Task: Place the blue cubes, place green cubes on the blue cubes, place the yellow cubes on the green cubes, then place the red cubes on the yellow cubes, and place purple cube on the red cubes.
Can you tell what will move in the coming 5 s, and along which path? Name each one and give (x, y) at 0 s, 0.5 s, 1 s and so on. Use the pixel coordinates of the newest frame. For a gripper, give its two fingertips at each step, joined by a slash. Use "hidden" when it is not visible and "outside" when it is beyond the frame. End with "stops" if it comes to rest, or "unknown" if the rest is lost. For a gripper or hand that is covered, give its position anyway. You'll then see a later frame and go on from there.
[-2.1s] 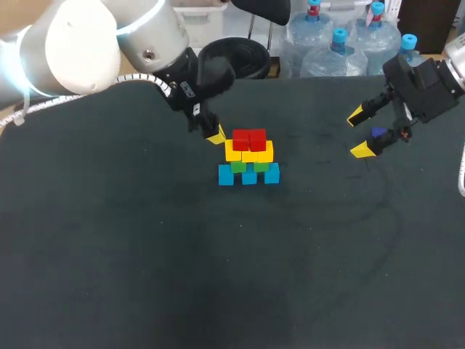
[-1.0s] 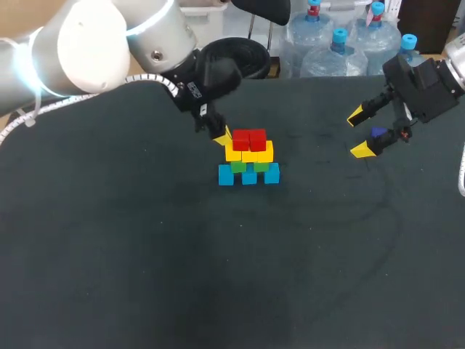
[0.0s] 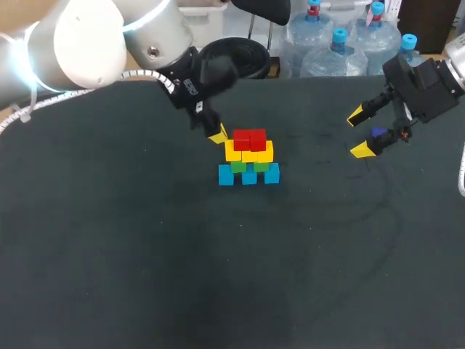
robot's left gripper: (223, 139)/(223, 139) (193, 131)/(192, 152) (179, 121)/(178, 153) (157, 128)/(160, 163) (143, 134)/(150, 170) stops
robot's right gripper: (354, 153)/(351, 124) (354, 153)/(351, 124) (354, 153)/(351, 124) (354, 153)/(351, 124) (354, 153)/(351, 124) (354, 153)/(351, 124) (361, 149)/(366, 121) (383, 145)/(384, 116) (388, 136)/(387, 108) (386, 135)/(388, 108) (385, 143)/(388, 116)

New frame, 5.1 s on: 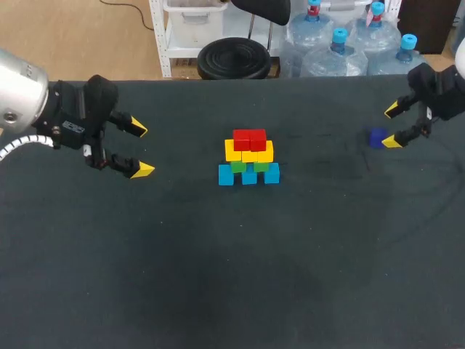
purple cube: (379, 137) (379, 137) (379, 137) (377, 137) (374, 129) (361, 111) (332, 111) (303, 116) (277, 118) (261, 119) (254, 123)
robot's right gripper: (386, 143)/(389, 116) (385, 147)/(389, 121) (383, 144)/(386, 126) (383, 142)/(384, 132) (380, 133)/(381, 123) (369, 114)/(368, 104) (339, 111)/(337, 101) (308, 117)/(306, 106) (283, 121)/(281, 110) (267, 122)/(266, 111) (261, 125)/(260, 114)

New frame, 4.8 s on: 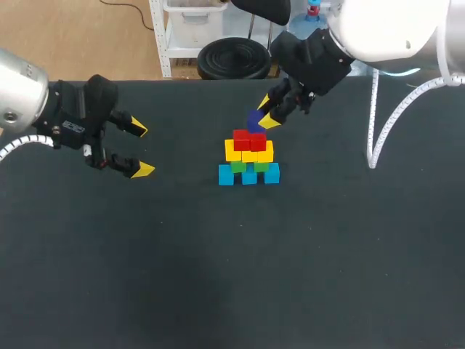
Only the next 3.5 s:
purple cube: (256, 121) (251, 125) (249, 127) stops
robot's right gripper: (263, 124)/(262, 114) (258, 128)/(257, 118) (256, 130)/(255, 119) (255, 131)/(255, 121) (256, 131)/(255, 120) (256, 131)/(255, 121) (256, 132)/(255, 121) (256, 135)/(255, 117)

